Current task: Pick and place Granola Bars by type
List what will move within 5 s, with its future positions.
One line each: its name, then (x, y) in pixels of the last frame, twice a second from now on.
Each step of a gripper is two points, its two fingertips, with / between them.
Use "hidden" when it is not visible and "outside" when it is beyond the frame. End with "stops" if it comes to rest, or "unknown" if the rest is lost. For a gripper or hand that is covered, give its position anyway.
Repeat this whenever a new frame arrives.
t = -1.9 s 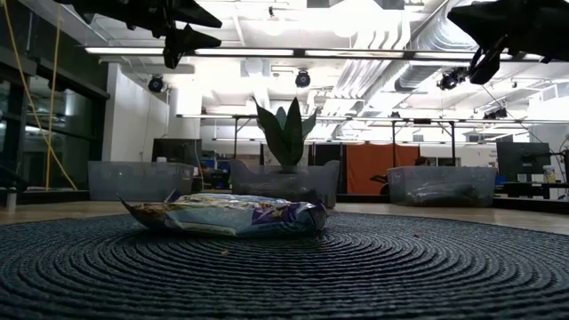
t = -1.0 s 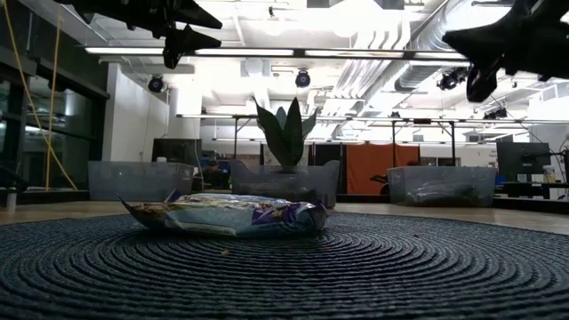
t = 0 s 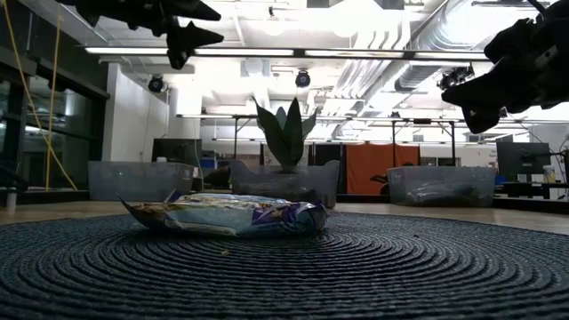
teal wrapped granola bar: (236, 204) (236, 204) (236, 204) (236, 204) (236, 204) (236, 204) (238, 199) (239, 195) (238, 191) (238, 189) (242, 180)
robot's left gripper: (223, 38)/(220, 18) (225, 86)/(221, 68) (214, 166)/(210, 157) (248, 165)/(245, 156) (238, 176)/(240, 169) (236, 198)/(238, 199) (236, 213)/(237, 218) (236, 213)/(237, 219) (234, 209)/(234, 212) (235, 206)/(235, 208) (236, 202)/(236, 204)

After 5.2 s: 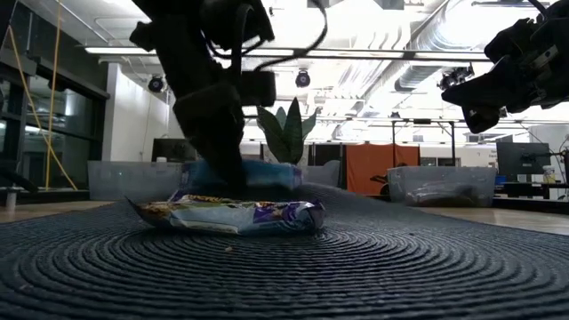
teal wrapped granola bar: (244, 175) (244, 185) (245, 195) (245, 204) (245, 204) (245, 204) (245, 203) (248, 197) (259, 164) (264, 96) (232, 43)
robot's left gripper: (242, 186)/(243, 187) (249, 162)/(250, 161) (245, 178)/(242, 176) (245, 185)/(241, 184) (247, 187)/(240, 186) (239, 210)/(230, 213) (239, 212)/(234, 215) (237, 211)/(236, 212) (252, 174)/(251, 174) (264, 96)/(263, 94) (232, 44)/(232, 42)

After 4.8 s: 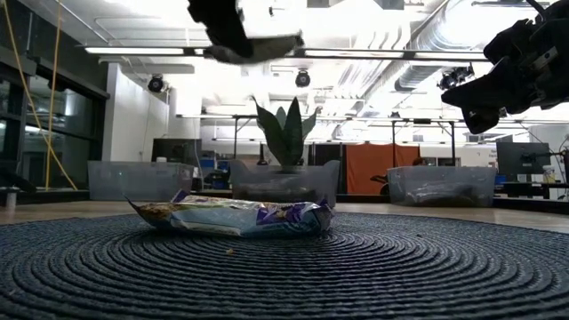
teal wrapped granola bar: (252, 50) (206, 41) (177, 68) (166, 110) (155, 138) (147, 149) (153, 155) (151, 170) (148, 178) (142, 193) (142, 193)
robot's left gripper: (248, 58)/(247, 56) (200, 43)/(201, 42) (171, 66)/(173, 66) (162, 114)/(163, 115) (149, 136)/(148, 137) (141, 149)/(140, 149) (152, 156)/(151, 157) (148, 167)/(148, 167) (148, 167)/(146, 167) (146, 164)/(144, 165) (172, 133)/(172, 127)

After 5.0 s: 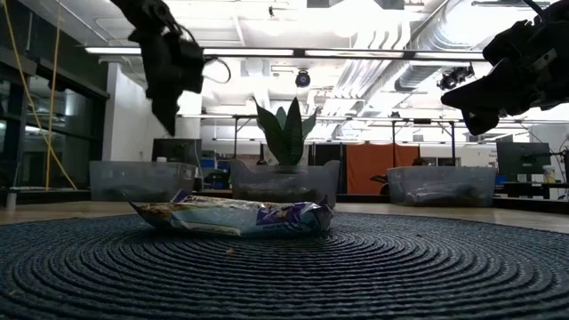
purple-tipped wrapped granola bar: (249, 209) (249, 209) (249, 209) (249, 209) (249, 209) (249, 209) (249, 209) (249, 210) (248, 210) (246, 204) (243, 173)
light blue and purple granola bar: (233, 220) (233, 220) (233, 220) (233, 220) (233, 220) (233, 220) (233, 220) (228, 220) (227, 220) (225, 219) (216, 219)
robot's left gripper: (172, 133)/(172, 127) (205, 56)/(194, 29) (226, 9)/outside (240, 107)/(229, 98) (243, 181)/(231, 185) (247, 181)/(231, 182) (248, 186)/(233, 190) (237, 207)/(219, 213) (239, 216)/(223, 224) (233, 219)/(225, 222) (246, 174)/(240, 176)

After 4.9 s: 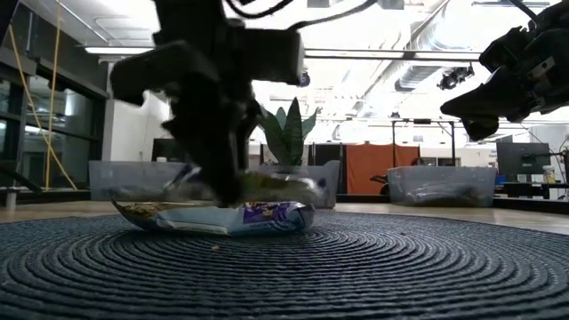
purple-tipped wrapped granola bar: (244, 188) (243, 115) (242, 42) (217, 23) (175, 40) (167, 72) (160, 104) (145, 134) (138, 159) (146, 179) (147, 188)
robot's left gripper: (240, 190)/(234, 192) (274, 91)/(271, 87) (255, 32)/(255, 27) (211, 18)/(212, 14) (172, 46)/(174, 46) (158, 84)/(159, 84) (154, 112)/(153, 111) (142, 133)/(142, 132) (134, 163)/(134, 163) (150, 179)/(149, 180) (150, 178)/(146, 181)

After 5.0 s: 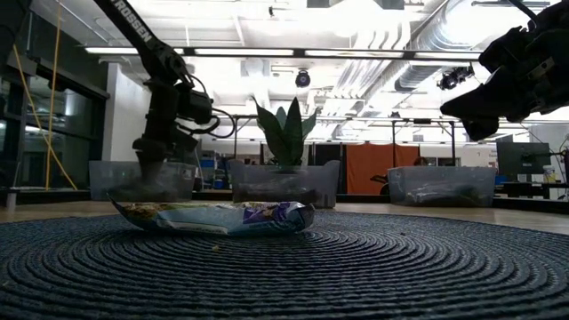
robot's left gripper: (150, 178)/(146, 181) (158, 155)/(155, 159) (199, 90)/(199, 82) (217, 16)/outside outside outside (233, 86)/(220, 60) (235, 139)/(223, 120) (231, 156)/(212, 142) (209, 181)/(187, 180) (200, 201)/(177, 203)

